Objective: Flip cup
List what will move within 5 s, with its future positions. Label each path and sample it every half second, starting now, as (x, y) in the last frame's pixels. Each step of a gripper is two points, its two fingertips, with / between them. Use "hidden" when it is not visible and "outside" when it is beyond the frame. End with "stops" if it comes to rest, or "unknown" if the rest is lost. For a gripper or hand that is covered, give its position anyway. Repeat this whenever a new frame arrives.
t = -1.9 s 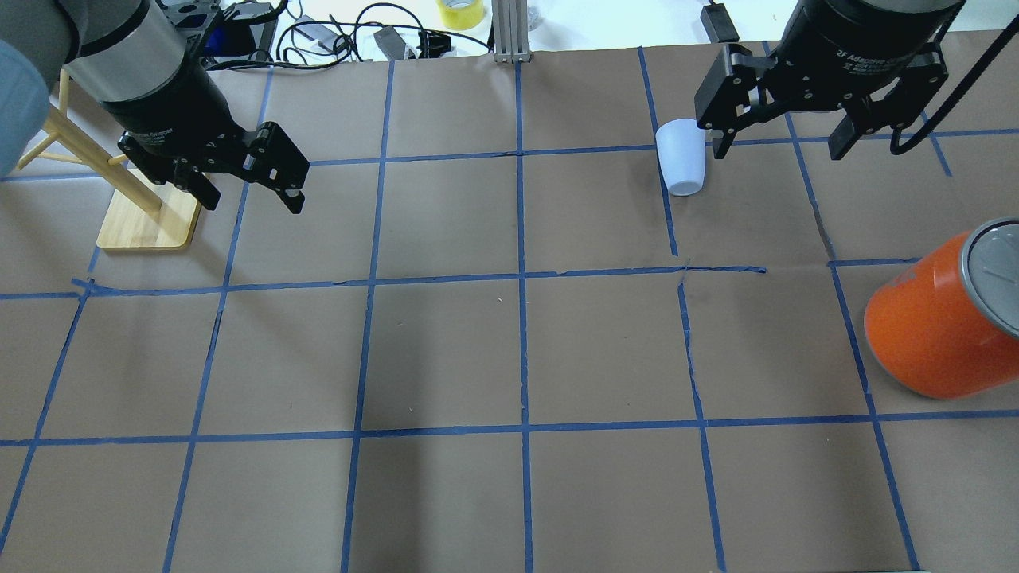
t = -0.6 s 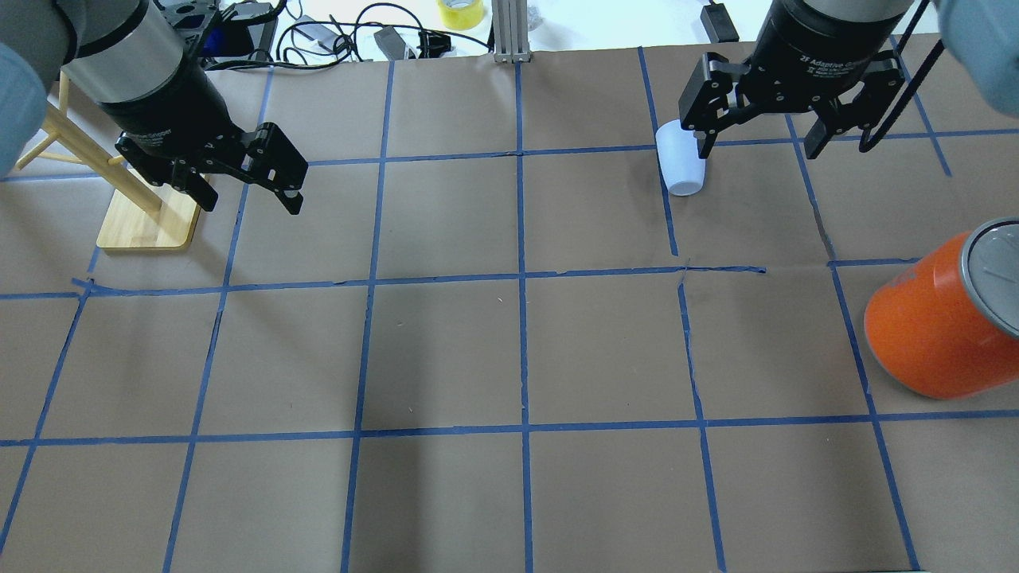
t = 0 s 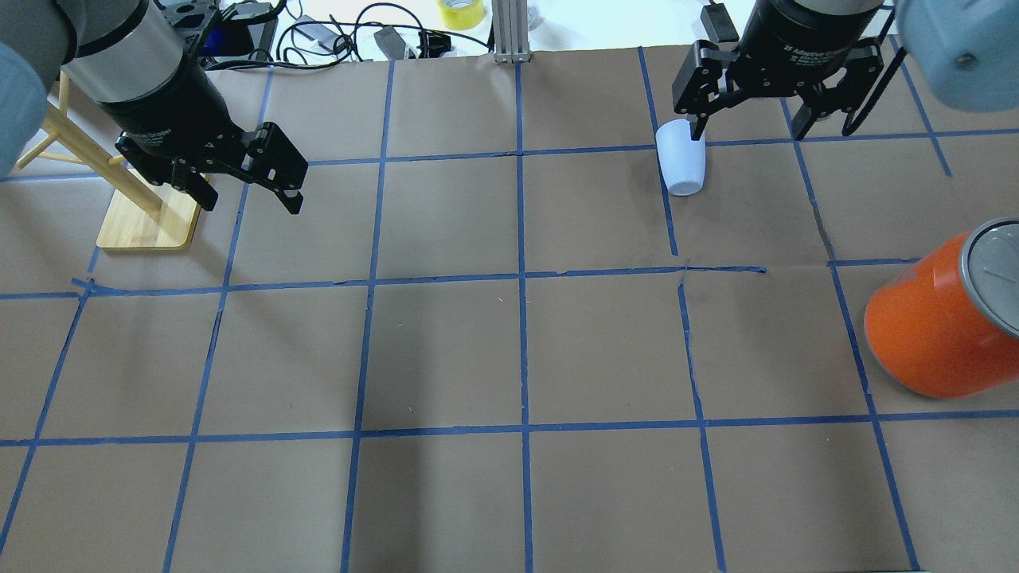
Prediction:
robot's right gripper: (697, 132)/(789, 133) (692, 123)/(778, 120) (683, 103)/(760, 102) (668, 109)/(732, 109) (654, 136)/(710, 136) (652, 146)/(705, 146) (650, 146)/(702, 147) (649, 151)/(701, 152) (663, 159)/(692, 159) (673, 157)/(687, 156) (666, 160)/(679, 160)

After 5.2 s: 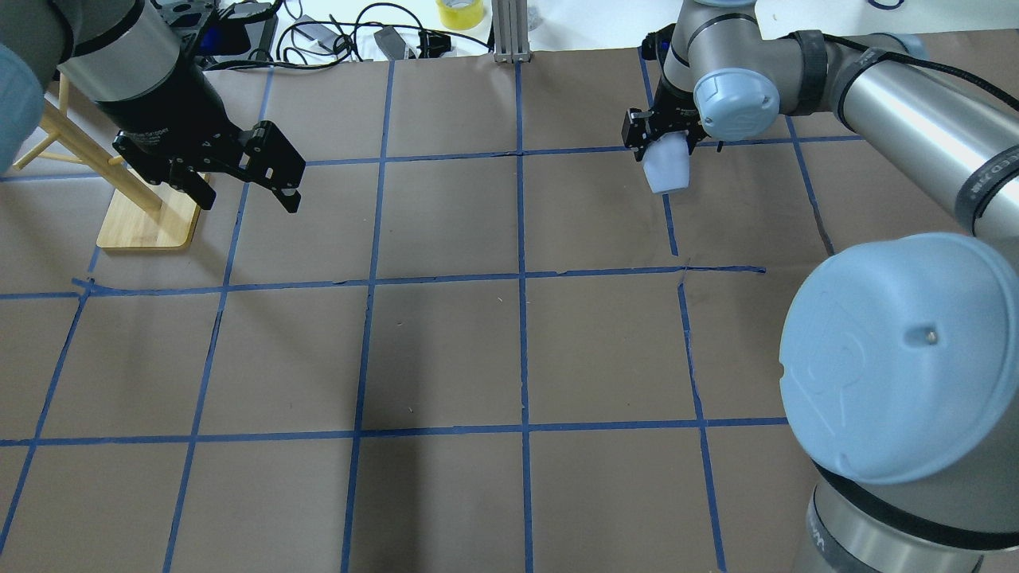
pale blue cup: (666, 159) (601, 172) hidden (503, 231) (499, 251) (501, 260) (495, 265) hidden hidden (487, 267) (487, 267)
robot's right gripper: (654, 159)/(667, 157) (586, 172)/(597, 165) (530, 202)/(539, 191) (503, 232)/(507, 219) (501, 260)/(500, 247) (502, 269)/(501, 256) (500, 279)/(500, 266) (488, 284)/(488, 271) (495, 282)/(494, 269) (483, 296)/(484, 270) (487, 297)/(487, 244)

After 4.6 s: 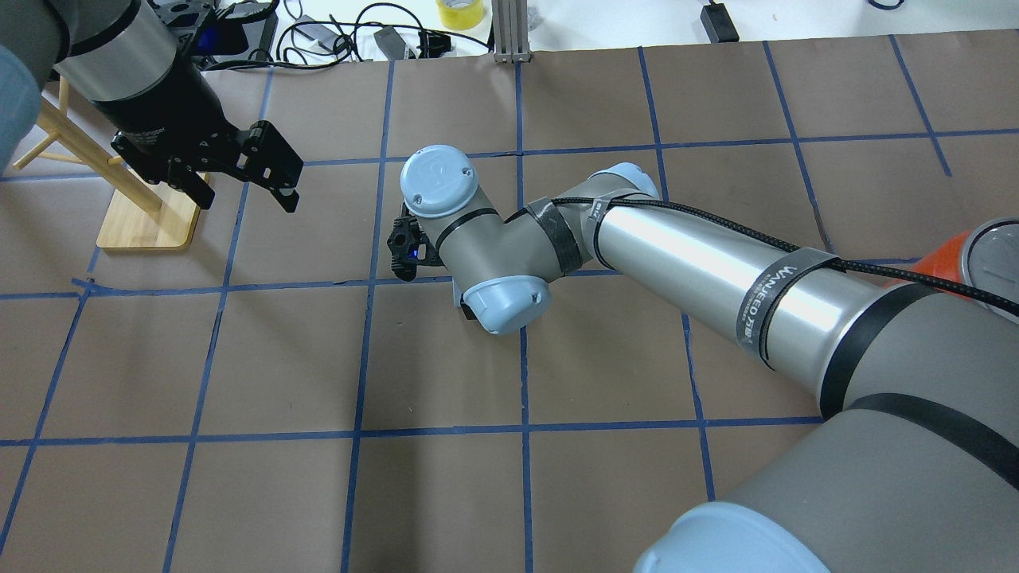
pale blue cup: (487, 267) (487, 267) (487, 267) (487, 267) (487, 267) (487, 267) (487, 267) (488, 266) (478, 255) (387, 197) (321, 175)
robot's left gripper: (215, 203)/(291, 205) (220, 202)/(295, 203) (259, 206)/(321, 200) (340, 229)/(387, 215) (400, 240)/(435, 218) (436, 261)/(465, 235) (455, 267)/(483, 245) (471, 261)/(479, 255) (469, 244)/(473, 241) (401, 186)/(404, 185) (310, 162)/(313, 162)
robot's right gripper: (482, 299)/(483, 265) (489, 294)/(489, 241) (525, 256)/(531, 204) (590, 214)/(606, 164) (645, 183)/(682, 138) (694, 174)/(758, 140) (702, 180)/(778, 160) (679, 179)/(755, 166) stops

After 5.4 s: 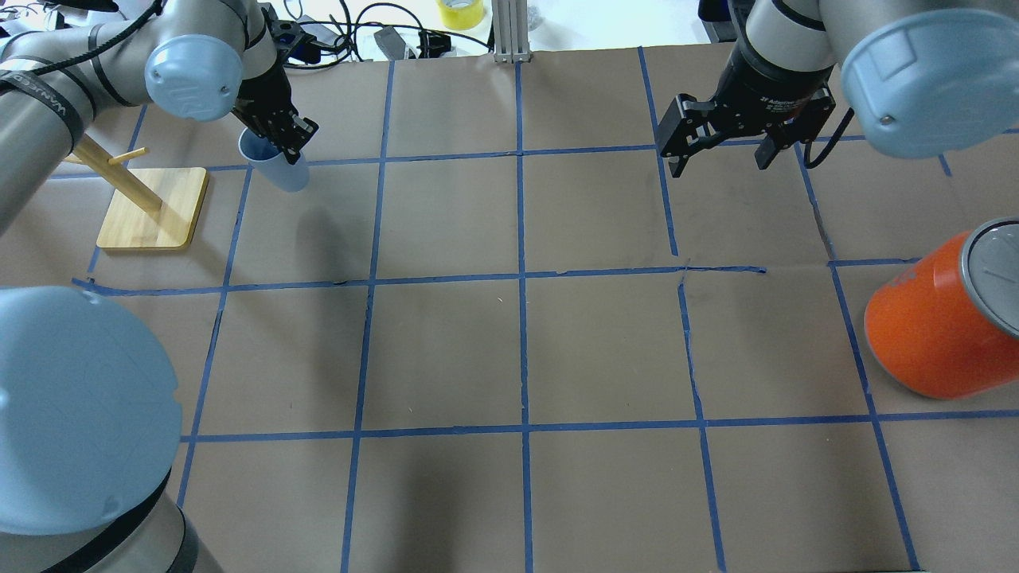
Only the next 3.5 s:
pale blue cup: (274, 161) (280, 187) (285, 203) stops
robot's left gripper: (292, 159)/(294, 160) (299, 188)/(301, 189) (298, 200)/(301, 201) (287, 187)/(304, 195) (259, 157)/(307, 178) (236, 149)/(299, 169) (254, 161)/(328, 172) (261, 150)/(335, 158)

